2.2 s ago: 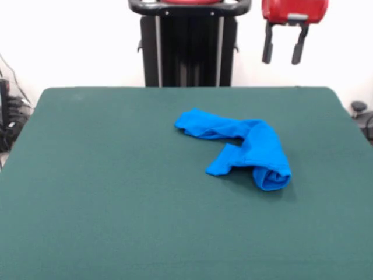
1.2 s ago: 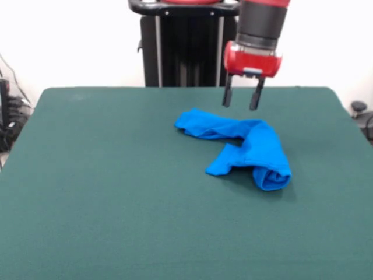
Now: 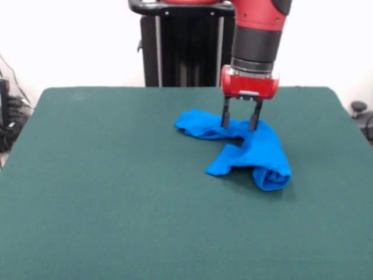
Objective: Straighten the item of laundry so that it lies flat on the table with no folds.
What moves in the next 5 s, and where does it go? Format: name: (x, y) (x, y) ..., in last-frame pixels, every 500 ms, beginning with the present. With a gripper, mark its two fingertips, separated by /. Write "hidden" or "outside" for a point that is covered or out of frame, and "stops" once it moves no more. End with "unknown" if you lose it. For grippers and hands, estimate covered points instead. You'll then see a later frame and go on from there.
gripper: (252, 131)/(231, 129) (261, 135)/(241, 133) (269, 141)/(248, 140) (273, 149)/(252, 148) (265, 148)/(244, 145) (257, 146)/(235, 143) (239, 148)/(218, 144) (217, 155)/(196, 151) (220, 165)/(198, 161) (222, 166)/(201, 163) (216, 167)/(195, 163)

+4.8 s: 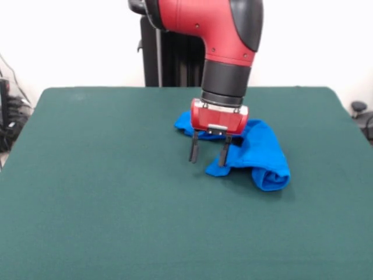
blue t-shirt: (243, 146) (243, 146) (244, 147) (245, 147) (246, 146) (247, 145) (244, 140) (192, 134) (110, 107) (56, 86) (64, 78)
gripper: (219, 167)/(198, 163) (213, 168)/(192, 165) (223, 173)/(203, 171) (229, 174)/(208, 172) (231, 170)/(231, 170) (247, 155)/(247, 155) (238, 112)/(238, 112) (181, 71)/(181, 71) (64, 32)/(64, 32) outside outside

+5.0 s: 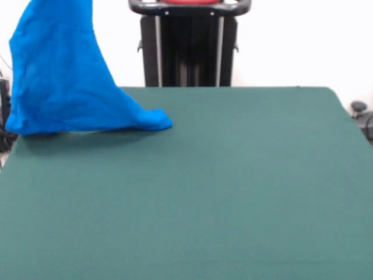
blue t-shirt: (64, 78) (79, 71) (86, 69) (149, 65) (170, 58) (197, 43) (198, 39) (175, 47) (139, 68) (106, 76) (74, 68)

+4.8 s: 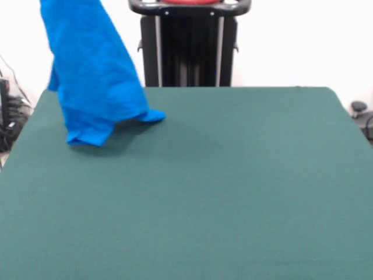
blue t-shirt: (92, 66) (48, 70) (16, 57) (2, 34) (2, 44) (4, 72) (4, 97) (4, 117) (3, 123) (3, 121) (3, 107)

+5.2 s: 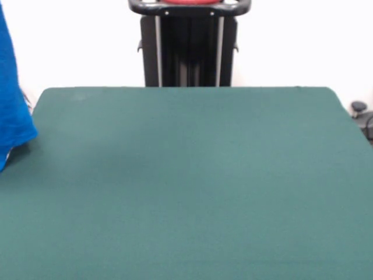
blue t-shirt: (3, 99) (26, 95) (55, 110) (85, 131) (100, 136) (138, 137) (172, 139) (177, 149) (179, 152) stops
gripper: outside outside outside (151, 45)/(151, 45) (201, 78)/(201, 78) (243, 89)/(243, 89) (280, 101)/(280, 101) (320, 121)/(301, 110) (334, 97)/(312, 87) (289, 76)/(269, 65) (238, 77)/(219, 66)

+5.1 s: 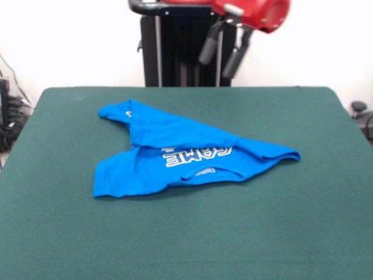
gripper: (240, 77)/(222, 66) (178, 89)/(162, 78) (157, 109)/(142, 98) (161, 130)/(147, 120) (169, 145)/(154, 134) (166, 149)/(152, 139) (157, 153)/(143, 143) (147, 146)/(134, 136) (151, 139)/(138, 130) (149, 136)/(149, 136) (165, 132)/(165, 132)

